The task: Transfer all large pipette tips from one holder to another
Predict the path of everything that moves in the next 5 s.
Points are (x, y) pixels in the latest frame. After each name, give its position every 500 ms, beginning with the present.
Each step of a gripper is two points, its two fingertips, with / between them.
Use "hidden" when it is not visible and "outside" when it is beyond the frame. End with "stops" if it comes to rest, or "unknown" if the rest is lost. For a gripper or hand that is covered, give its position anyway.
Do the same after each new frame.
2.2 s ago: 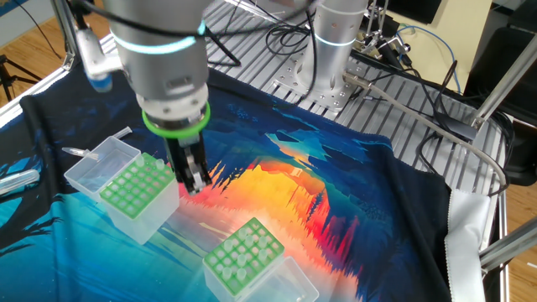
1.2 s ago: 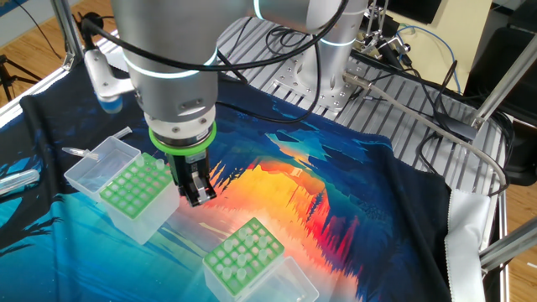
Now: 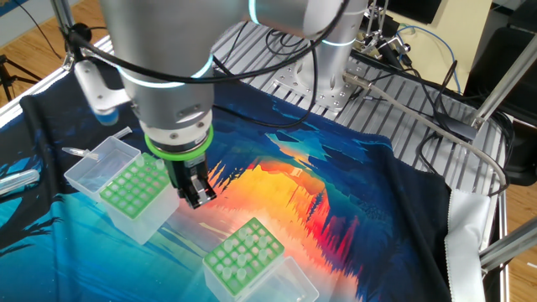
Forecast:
black robot gripper: (193, 199)/(201, 206) (197, 218)/(204, 225) (206, 247)/(211, 253) (213, 260)/(219, 267) (218, 269)/(224, 277) (222, 274)/(229, 281) (227, 276)/(233, 284) (228, 278)/(235, 285) stops

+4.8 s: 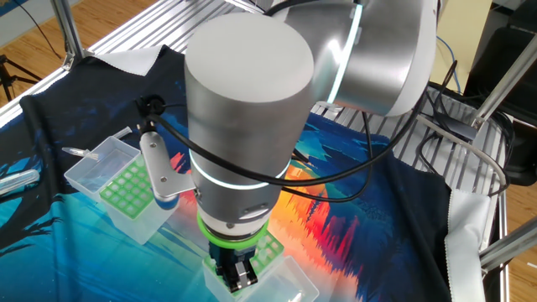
large clear pipette tip: hidden hidden hidden hidden hidden hidden (226, 260) (223, 255) (221, 247) stops
black robot gripper: (231, 279)/(238, 287) (232, 279)/(239, 287) (232, 280)/(240, 288) (232, 281)/(240, 288) (232, 280)/(239, 288) (230, 271)/(237, 279) (226, 254)/(234, 260) (221, 241)/(228, 246) (217, 232)/(224, 237) stops

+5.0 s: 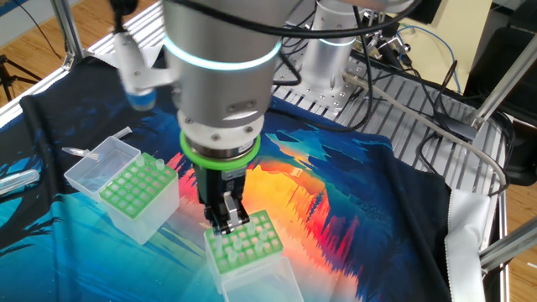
large clear pipette tip: (219, 245) (216, 245) (215, 245) (215, 246) (215, 242) (216, 225) (214, 215) (187, 202) (164, 190) (148, 182) (149, 174)
black robot gripper: (216, 229)/(222, 234) (215, 228)/(222, 234) (215, 229)/(221, 235) (214, 231)/(221, 237) (214, 225)/(221, 231) (214, 204)/(221, 210) (211, 192)/(218, 198) (183, 179)/(190, 185) (158, 167)/(165, 173) (142, 159)/(149, 164) (142, 149)/(149, 154)

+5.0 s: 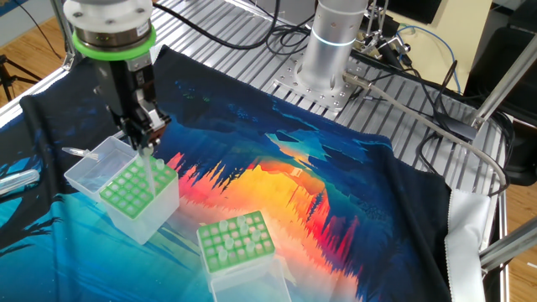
large clear pipette tip: (149, 174) (150, 170) (151, 170) (151, 170) (151, 167) (150, 163) (149, 159) (151, 160) (151, 162) (152, 168) (152, 172)
black robot gripper: (142, 149)/(149, 154) (143, 144)/(151, 149) (144, 145)/(151, 150) (144, 145)/(152, 150) (144, 142)/(151, 147) (143, 138)/(150, 143) (141, 134)/(149, 139) (143, 134)/(151, 139) (144, 137)/(151, 142) (145, 142)/(153, 147) (146, 148)/(153, 152)

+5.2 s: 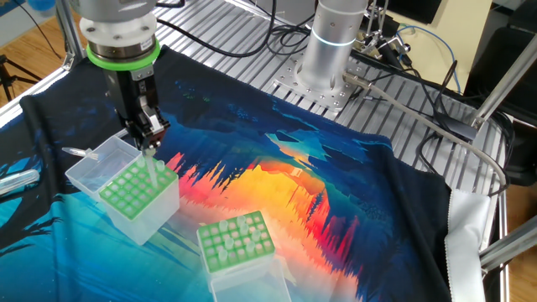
large clear pipette tip: (153, 174) (156, 185) stops
black robot gripper: (146, 150)/(154, 154) (144, 150)/(154, 157) (157, 148)/(166, 155) (172, 146)/(180, 152) (178, 150)/(186, 156) (187, 155)/(194, 161) (193, 159)/(200, 165) (193, 159)/(200, 165) (196, 162)/(202, 168) (207, 190)/(214, 195) (213, 207)/(220, 213)

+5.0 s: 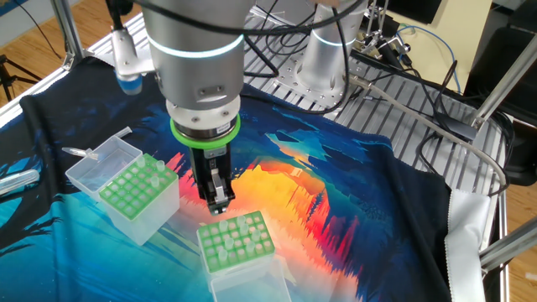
black robot gripper: (213, 207)/(220, 213) (216, 220)/(223, 226) (220, 224)/(226, 231) (222, 229)/(228, 236) (223, 234)/(229, 241) (224, 232)/(230, 239) (226, 230)/(232, 237) (226, 229)/(232, 235) (225, 227)/(231, 234) (224, 224)/(230, 231) (223, 221)/(229, 228)

